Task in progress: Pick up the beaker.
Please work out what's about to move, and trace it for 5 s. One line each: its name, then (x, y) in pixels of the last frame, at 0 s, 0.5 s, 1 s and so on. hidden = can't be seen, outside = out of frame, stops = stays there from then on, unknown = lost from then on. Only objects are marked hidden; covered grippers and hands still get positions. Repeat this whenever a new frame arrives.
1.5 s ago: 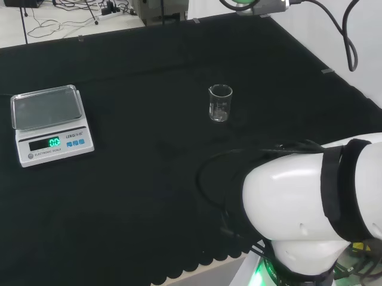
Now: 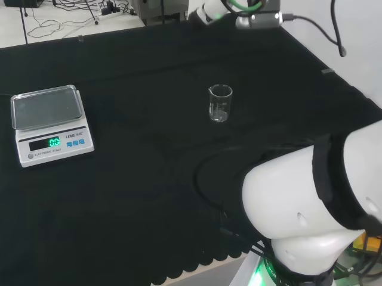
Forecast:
robot's hand: (208, 2) (210, 35) (212, 61) (212, 75) (205, 93) (201, 89) (206, 89) (209, 92) (210, 97) (214, 105) (210, 105)

